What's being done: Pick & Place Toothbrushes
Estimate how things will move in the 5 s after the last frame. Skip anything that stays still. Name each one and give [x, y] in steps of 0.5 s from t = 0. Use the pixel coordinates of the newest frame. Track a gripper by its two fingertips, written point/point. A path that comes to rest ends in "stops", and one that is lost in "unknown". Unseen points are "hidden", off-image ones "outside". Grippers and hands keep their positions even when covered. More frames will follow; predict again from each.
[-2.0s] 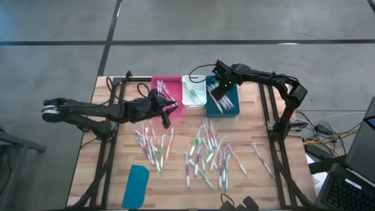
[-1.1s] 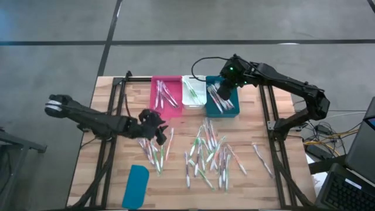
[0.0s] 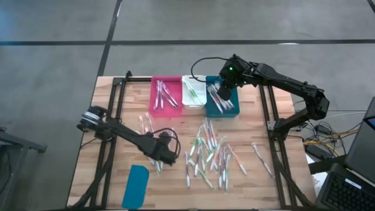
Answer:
green toothbrush: [162, 152] [161, 152] [163, 147] [175, 132] [189, 121] [189, 120] [190, 120] [191, 120] [193, 119] [198, 109] [204, 83]
green toothbrush: [155, 157] [153, 156] [146, 154] stops
robot's left gripper: [160, 145]/[164, 148] [162, 147]/[164, 149] [167, 143]/[167, 143] [173, 120]/[173, 120] [176, 112]/[177, 112] [187, 118]/[188, 123] [188, 118]/[190, 123] [188, 119]/[189, 123] [187, 121]/[187, 122] [194, 108]/[194, 108] [202, 85]/[202, 86]
robot's right gripper: [220, 86]/[223, 82] [220, 86]/[223, 82] [221, 85]/[222, 83] [221, 85]/[222, 84] [223, 90]/[224, 88] [222, 91]/[224, 87] [222, 91]/[224, 87] [222, 91]/[224, 87] [223, 90]/[224, 89] [225, 88]/[226, 87] [233, 79]/[235, 77]

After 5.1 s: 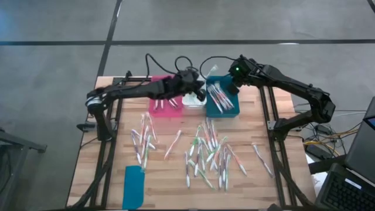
green toothbrush: [205, 80] [198, 74] [190, 76] [190, 79] [190, 82] [190, 90] stops
robot's left gripper: [203, 83]/[203, 83] [196, 74]/[196, 74] [189, 76]/[190, 76] [190, 81]/[190, 81] [190, 83]/[191, 82] [188, 85]/[191, 84] [193, 83]/[196, 85] [186, 92]/[189, 96] [169, 94]/[172, 98] [168, 97]/[170, 100] [166, 100]/[168, 104]
robot's right gripper: [234, 78]/[236, 76] [238, 73]/[239, 72] [236, 74]/[237, 73] [236, 74]/[238, 72] [236, 77]/[238, 75] [236, 78]/[238, 76] [237, 78]/[238, 77] [234, 83]/[236, 81] [240, 108]/[241, 107] [243, 137]/[245, 135] [236, 152]/[239, 148]

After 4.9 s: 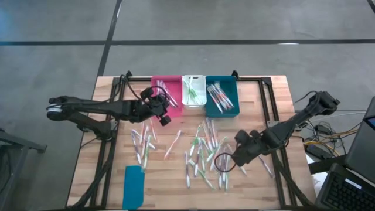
orange toothbrush: [237, 159] [236, 160] [236, 160] [238, 159] [242, 153] [235, 129] [226, 104] [224, 95] stops
robot's right gripper: [236, 152]/[239, 148] [235, 154]/[238, 151] [235, 161]/[238, 157] [237, 160]/[238, 159] [241, 155]/[241, 155] [234, 131]/[234, 131] [225, 102]/[225, 102] [221, 92]/[222, 92] [221, 93]/[222, 93] [218, 93]/[221, 91] [216, 85]/[220, 82]

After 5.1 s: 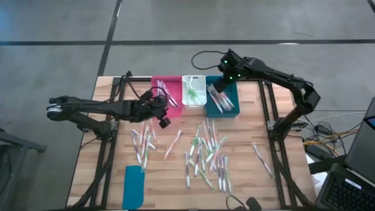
purple toothbrush: [137, 148] [137, 148] [137, 148] [137, 149] [138, 149] [139, 151] [139, 152] [139, 152] [136, 152] [136, 148] [146, 125]
robot's left gripper: [166, 104]/[168, 107] [151, 122]/[154, 125] [136, 135]/[140, 137] [131, 140]/[135, 141] [129, 142]/[134, 143] [132, 144]/[138, 146] [135, 145]/[141, 147] [134, 145]/[141, 147] [135, 145]/[137, 146] [137, 142]/[137, 142] [145, 118]/[146, 119]

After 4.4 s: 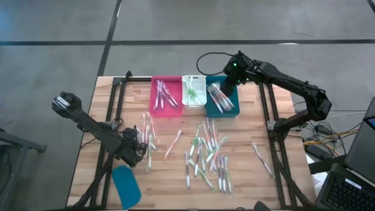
purple toothbrush: [134, 152] [144, 130] [154, 107] [161, 93] [162, 94] stops
robot's left gripper: [136, 143]/[137, 143] [145, 126]/[146, 126] [151, 96]/[152, 96] [162, 82]/[163, 83] [165, 82]/[166, 82] [164, 87]/[165, 87] [163, 88]/[167, 89] [169, 100]/[173, 102] [171, 124]/[174, 128] [170, 129]/[175, 135] [171, 136]/[175, 142]

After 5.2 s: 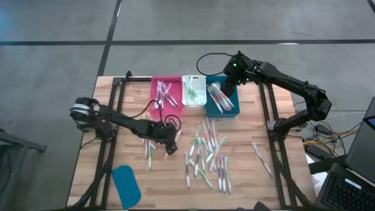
orange toothbrush: [173, 144] [175, 139] [177, 133] [182, 126] [194, 119] [199, 117] [200, 117] [200, 117] [206, 113] [213, 106] [219, 94]
robot's left gripper: [172, 138]/[175, 144] [173, 139]/[176, 143] [176, 136]/[176, 136] [185, 125]/[185, 125] [198, 115]/[198, 116] [202, 115]/[203, 116] [204, 114]/[204, 115] [204, 115]/[204, 116] [203, 113]/[204, 119] [194, 101]/[198, 110] [185, 98]/[190, 107]
robot's right gripper: [223, 84]/[227, 79] [224, 83]/[226, 80] [225, 86]/[226, 84] [222, 110]/[223, 109] [212, 122]/[212, 119] [206, 122]/[206, 117] [197, 123]/[197, 116] [193, 123]/[193, 120] [195, 122]/[194, 122] [208, 108]/[208, 107] [220, 90]/[220, 90]

